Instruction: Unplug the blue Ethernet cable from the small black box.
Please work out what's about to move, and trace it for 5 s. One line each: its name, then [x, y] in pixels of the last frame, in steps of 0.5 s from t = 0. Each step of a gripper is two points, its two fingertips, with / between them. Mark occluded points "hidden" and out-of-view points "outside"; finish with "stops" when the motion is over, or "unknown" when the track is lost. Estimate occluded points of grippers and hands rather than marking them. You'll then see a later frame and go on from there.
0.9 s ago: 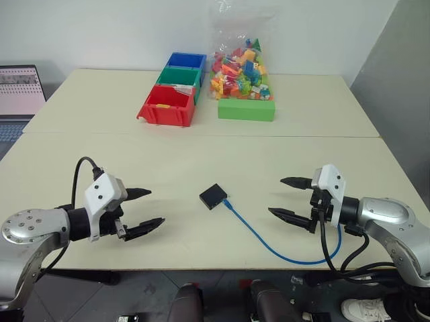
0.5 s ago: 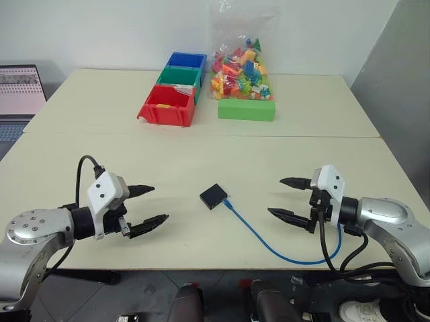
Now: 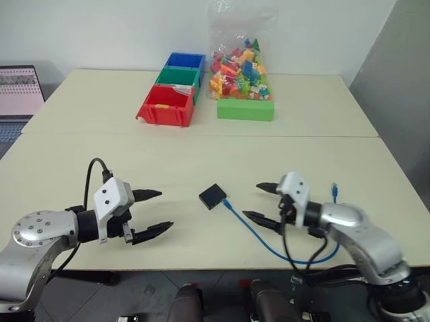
small black box: [213, 197] [213, 197] [210, 191] [207, 184] [198, 188] [194, 189] [191, 189] [192, 195] [192, 201] [193, 204] [194, 205]
blue Ethernet cable: [290, 235] [290, 235] [293, 225] [296, 215] [293, 209] [292, 207] [291, 205] [292, 208] [292, 211] [293, 214] [293, 215]
left gripper: [162, 193]/[173, 223] [167, 199]/[177, 229] [173, 191]/[184, 216] [179, 183]/[191, 203] [187, 182]/[195, 198] [192, 184]/[197, 196] [195, 186]/[198, 195] [195, 191]/[197, 201] [195, 197]/[197, 208] [195, 200]/[196, 212] [196, 201]/[197, 213]
right gripper: [256, 185]/[243, 211] [236, 192]/[220, 213] [230, 184]/[221, 197] [223, 176]/[222, 182] [214, 176]/[214, 183] [210, 176]/[211, 184] [209, 176]/[210, 191] [209, 182]/[209, 196] [210, 188]/[208, 202] [210, 191]/[207, 204] [210, 196]/[208, 203]

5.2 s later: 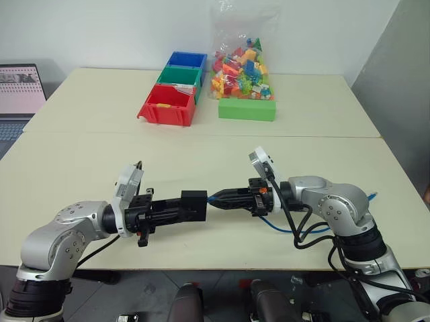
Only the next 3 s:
small black box: [194, 206] [189, 200] [183, 191] [173, 178] [159, 164] [148, 152] [147, 153]
blue Ethernet cable: [293, 216] [302, 207] [313, 193] stops
left gripper: [196, 202]/[198, 213] [191, 196]/[193, 207] [185, 188]/[188, 197] [173, 175]/[178, 183] [158, 161]/[166, 167] [140, 152]/[154, 158] [116, 167]/[141, 175]
right gripper: [210, 197]/[209, 203] [232, 171]/[230, 175] [256, 137]/[253, 140] [247, 141]/[240, 150] [234, 147]/[224, 162] [227, 153]/[215, 173] [246, 164]/[235, 182]

